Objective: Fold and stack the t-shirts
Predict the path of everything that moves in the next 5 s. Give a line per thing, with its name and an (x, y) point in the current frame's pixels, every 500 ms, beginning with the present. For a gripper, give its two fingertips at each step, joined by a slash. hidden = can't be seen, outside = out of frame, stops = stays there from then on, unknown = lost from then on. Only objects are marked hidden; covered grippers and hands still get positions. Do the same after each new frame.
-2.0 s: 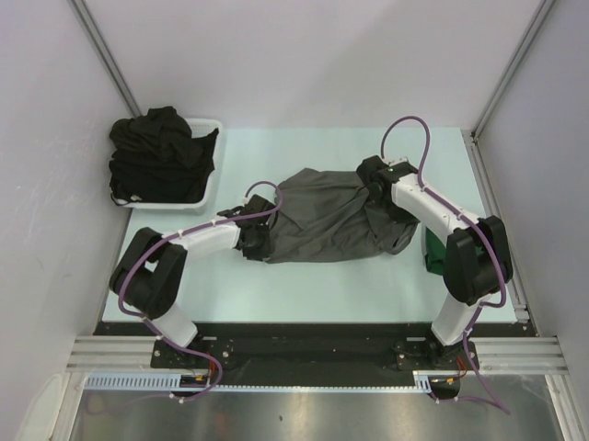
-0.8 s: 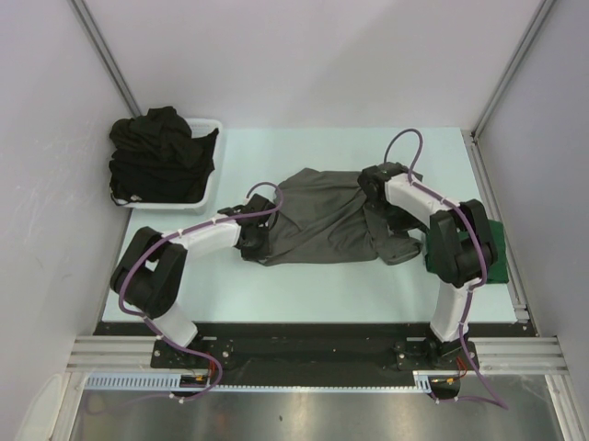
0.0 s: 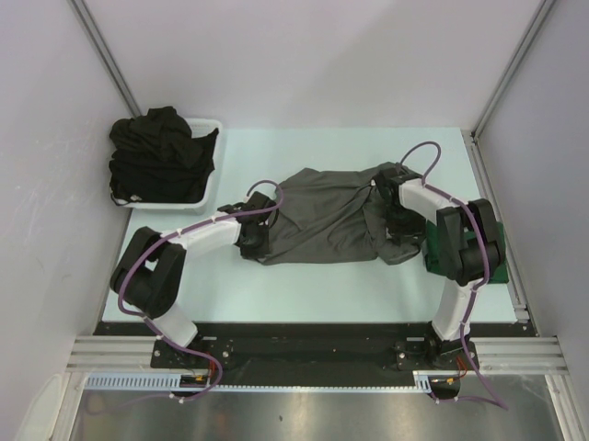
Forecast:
gray t-shirt: (336, 219) (334, 219) (333, 219) (333, 219) (332, 219) (335, 188) (314, 143) (297, 134) (304, 150) (303, 125) (305, 161)
robot's left gripper: (262, 260)/(262, 260) (258, 259)/(258, 259) (253, 259)/(253, 259) (253, 257)/(253, 257) (253, 257)/(253, 257) (265, 186)/(265, 186) (212, 96)/(212, 96) (191, 77)/(191, 77) (238, 110)/(238, 110) (196, 63)/(196, 63) (202, 210)/(202, 210)
robot's right gripper: (402, 244)/(421, 243) (406, 236)/(425, 237) (406, 237)/(425, 238) (402, 243)/(421, 245) (409, 245)/(409, 245) (403, 178)/(403, 178) (428, 88)/(428, 88) (425, 67)/(425, 67) (401, 94)/(401, 94) (432, 28)/(432, 28) (428, 190)/(428, 190)

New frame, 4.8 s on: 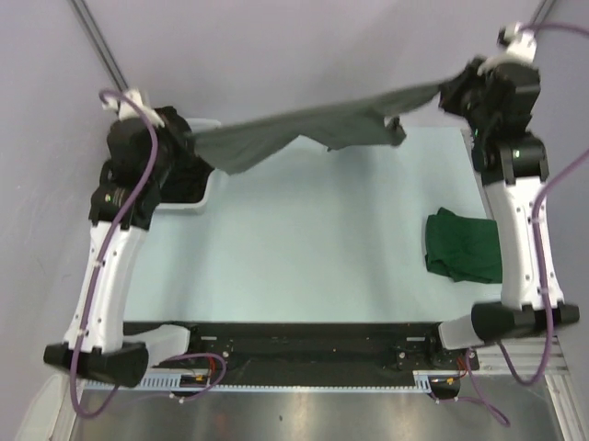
gray t-shirt: (304, 127) (305, 197) (306, 244) (305, 250) (305, 250) (305, 250) (305, 250) (305, 250) (307, 248) stops
robot's left gripper: (191, 138)/(191, 138) (202, 249)/(202, 249) (191, 294)/(213, 286) (201, 258)/(218, 250) (224, 227)/(224, 227) (245, 212)/(245, 212) (245, 210)/(245, 210) (240, 212)/(240, 212) (235, 214)/(235, 214) stops
robot's right gripper: (444, 84)/(444, 84) (422, 252)/(422, 252) (404, 282)/(417, 288) (406, 228)/(419, 233) (362, 194)/(362, 194) (338, 194)/(338, 194) (338, 187)/(338, 187) (341, 183)/(341, 183) (343, 177)/(343, 177) (356, 167)/(356, 167) (357, 168)/(357, 168)

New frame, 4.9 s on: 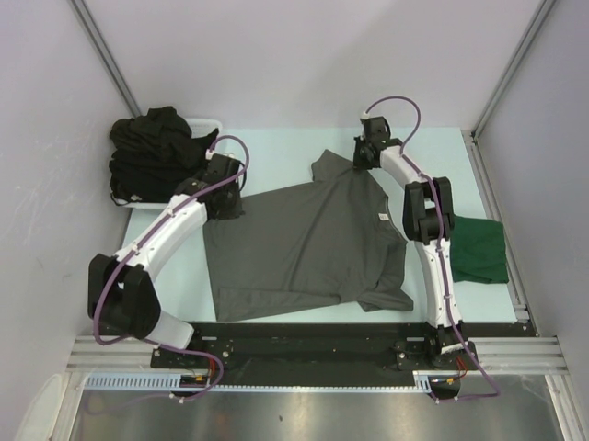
gray t-shirt: (309, 246) (309, 246) (309, 246) (309, 246) (317, 239) (328, 230) stops
robot's left gripper: (235, 215)/(235, 215) (243, 226)/(243, 226) (249, 207)/(249, 207) (247, 209)/(247, 209) (244, 209)/(244, 209) (244, 209)/(244, 209) (250, 197)/(250, 197) (264, 188)/(264, 188) (263, 179)/(263, 179) (259, 183)/(259, 183) (259, 183)/(259, 183)
robot's right gripper: (356, 167)/(356, 167) (360, 160)/(360, 160) (345, 169)/(345, 169) (341, 182)/(341, 182) (354, 178)/(354, 178) (385, 172)/(385, 172) (376, 173)/(376, 173) (380, 155)/(380, 155) (383, 163)/(383, 163) (386, 170)/(386, 170) (393, 176)/(393, 176)

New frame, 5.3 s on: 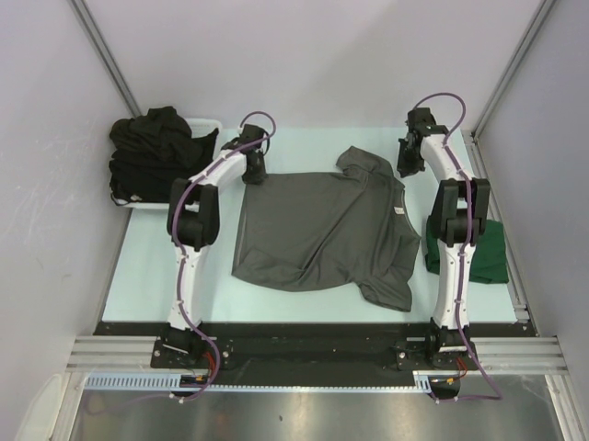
robot's left gripper: (258, 184)/(258, 184) (253, 185)/(253, 185) (248, 189)/(248, 189) (246, 191)/(246, 191) (243, 192)/(243, 192) (241, 194)/(241, 194) (240, 197)/(240, 197) (243, 197)/(243, 197) (238, 169)/(244, 168) (250, 220)/(250, 220) (250, 243)/(254, 242)
robot's right gripper: (402, 176)/(402, 176) (400, 178)/(400, 178) (396, 187)/(396, 187) (396, 186)/(396, 186) (408, 184)/(408, 184) (415, 183)/(415, 183) (414, 181)/(414, 181) (409, 169)/(409, 169) (400, 151)/(401, 151) (387, 207)/(387, 207) (342, 229)/(347, 229)

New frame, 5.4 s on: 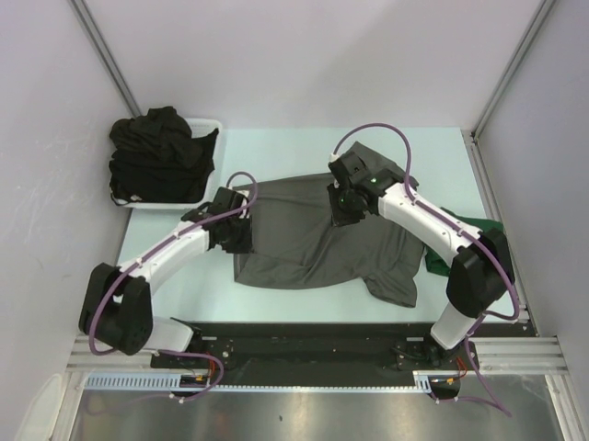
robot's left gripper: (248, 252)/(253, 251) (248, 258)/(253, 258) (249, 255)/(256, 255) (249, 252)/(257, 252) (248, 253)/(255, 254) (251, 254)/(253, 254) (251, 254)/(251, 254) (245, 258)/(245, 258) (241, 276)/(241, 276) (239, 287)/(240, 287) (241, 267)/(246, 267)
robot's right gripper: (333, 225)/(338, 224) (337, 226)/(341, 225) (340, 225)/(345, 224) (343, 225)/(347, 224) (344, 227)/(349, 226) (344, 227)/(349, 226) (340, 226)/(345, 226) (327, 218)/(331, 217) (320, 214)/(324, 213) stops

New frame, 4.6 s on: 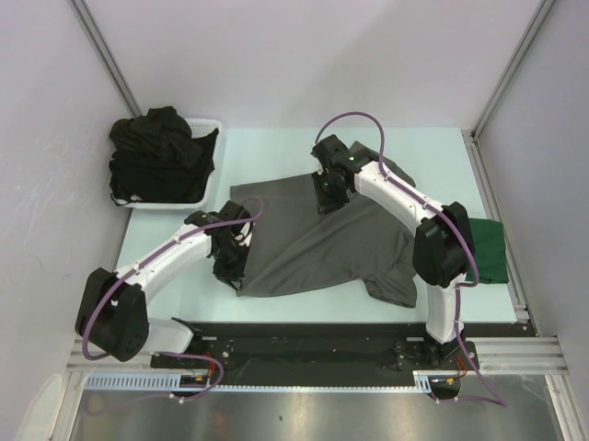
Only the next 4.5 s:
robot's left gripper: (238, 288)/(240, 288) (244, 262)/(248, 262) (259, 249)/(265, 250) (238, 206)/(269, 208) (235, 167)/(263, 174) (257, 189)/(279, 192) (256, 203)/(283, 203) (253, 205)/(281, 207) (250, 210)/(277, 213) (254, 213)/(281, 216)
robot's right gripper: (320, 213)/(324, 213) (325, 214)/(329, 213) (359, 219)/(364, 218) (391, 206)/(422, 204) (379, 194)/(417, 194) (379, 227)/(414, 225) (387, 260)/(421, 268) (392, 269)/(425, 281) (391, 283)/(423, 296) (389, 281)/(419, 296)

